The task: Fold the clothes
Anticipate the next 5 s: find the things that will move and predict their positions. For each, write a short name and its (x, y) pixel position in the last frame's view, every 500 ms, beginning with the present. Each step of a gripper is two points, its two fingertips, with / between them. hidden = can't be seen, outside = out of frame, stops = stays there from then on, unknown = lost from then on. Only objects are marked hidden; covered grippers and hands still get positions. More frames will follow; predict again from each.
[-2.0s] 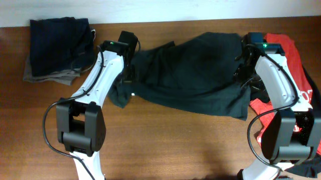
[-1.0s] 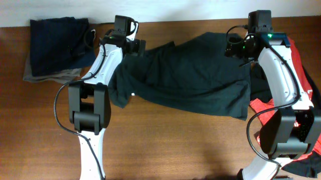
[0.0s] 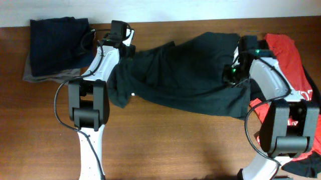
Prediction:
dark green t-shirt: (186, 76) (186, 76) (186, 76) (186, 76) (182, 75) (174, 74) (165, 73) (169, 73) (172, 74) stops
robot's left gripper: (123, 52)/(127, 53) (115, 55)/(118, 55) (130, 52)/(135, 52) (136, 68)/(140, 69) (118, 67)/(122, 67) (99, 67)/(103, 67) (102, 66)/(107, 67) (102, 66)/(106, 67) (93, 61)/(105, 62) (112, 31)/(128, 33) (141, 25)/(157, 30)
robot's right gripper: (224, 81)/(232, 83) (223, 84)/(229, 85) (223, 83)/(229, 85) (224, 83)/(230, 85) (226, 83)/(232, 84) (222, 80)/(228, 82) (217, 76)/(221, 77) (223, 79)/(226, 79) (240, 80)/(250, 82) (236, 50)/(257, 55) (221, 57)/(243, 60)

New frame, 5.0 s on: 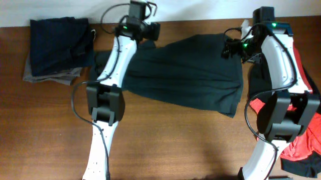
robot's left gripper: (141, 25)/(157, 30) (142, 33)/(157, 38) (141, 41)/(156, 46) (142, 42)/(147, 43) (142, 35)/(142, 35) (138, 32)/(138, 32) (134, 38)/(134, 38) (139, 40)/(139, 40) (139, 40)/(139, 40) (138, 38)/(138, 38) (127, 25)/(127, 25)
robot's right gripper: (221, 57)/(243, 60) (220, 59)/(242, 61) (220, 60)/(242, 62) (221, 60)/(243, 62) (222, 58)/(243, 59) (221, 37)/(242, 39) (218, 33)/(237, 36) (219, 37)/(238, 41) (225, 38)/(233, 40) (233, 37)/(234, 37) (244, 33)/(244, 33)

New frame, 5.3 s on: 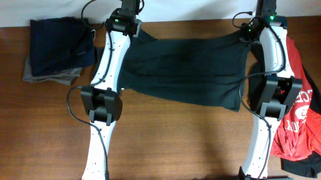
dark green t-shirt: (176, 69) (177, 67) (177, 71) (177, 76) (177, 78) stops
robot's left gripper: (124, 24)/(124, 24) (116, 14)/(116, 14) (106, 24)/(106, 24) (109, 43)/(110, 44) (98, 53)/(121, 58) (107, 52)/(129, 55) (110, 60)/(133, 64) stops
robot's right gripper: (245, 39)/(246, 39) (247, 44)/(247, 44) (249, 50)/(250, 50) (250, 54)/(252, 54) (246, 49)/(265, 52) (241, 47)/(259, 51) (238, 46)/(253, 49) (236, 53)/(249, 55) (242, 58)/(242, 58) (248, 58)/(248, 58) (250, 66)/(250, 66)

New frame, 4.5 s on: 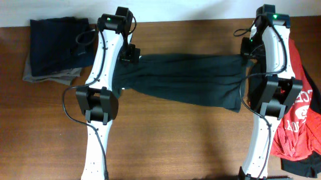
dark green t-shirt: (177, 78) (176, 79) (176, 80) (173, 81) (173, 82) (173, 82) (173, 82) (172, 81) (168, 80) stops
robot's left gripper: (110, 60)/(133, 63) (110, 60)/(133, 64) (104, 63)/(126, 66) (99, 63)/(122, 66) (93, 63)/(116, 67) (140, 66)/(142, 66) (135, 73)/(135, 73) (121, 76)/(121, 76) (108, 70)/(108, 70) (94, 60)/(117, 59) (94, 58)/(116, 57)
robot's right gripper: (248, 58)/(248, 58) (250, 66)/(250, 66) (249, 69)/(249, 69) (248, 90)/(251, 91) (252, 88)/(266, 92) (233, 77)/(235, 78) (225, 87)/(226, 87) (227, 87)/(227, 87) (237, 77)/(239, 78) (244, 61)/(268, 66) (241, 84)/(260, 91)

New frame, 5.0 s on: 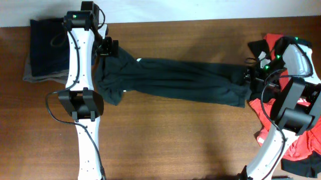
red shirt with white lettering: (289, 102) (289, 102) (289, 102) (289, 102) (289, 102) (289, 102) (289, 102) (296, 109) (299, 111) stops
black garment: (264, 75) (264, 75) (264, 75) (264, 75) (264, 75) (264, 75) (267, 74) (284, 79) (290, 81) stops
robot's right gripper: (240, 85)/(259, 91) (232, 85)/(249, 92) (235, 79)/(251, 85) (255, 72)/(269, 80) (250, 78)/(252, 79) (254, 81)/(255, 82) (267, 86)/(268, 86) (295, 100)/(298, 102) (251, 80)/(269, 87) (241, 81)/(253, 89) (225, 81)/(234, 87)

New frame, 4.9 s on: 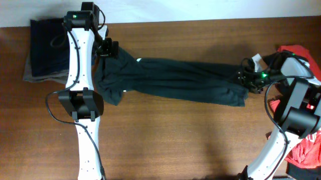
dark green t-shirt: (169, 80) (173, 80) (177, 81) (181, 81) (178, 81) stops
robot's right gripper: (227, 81)/(237, 88) (229, 87)/(230, 87) (258, 86)/(258, 86) (238, 82)/(239, 82) (215, 83)/(225, 82) (208, 82)/(229, 80) (228, 69)/(237, 69) (224, 83)/(225, 83) (205, 85)/(205, 85) (229, 69)/(247, 75) (229, 81)/(244, 87)

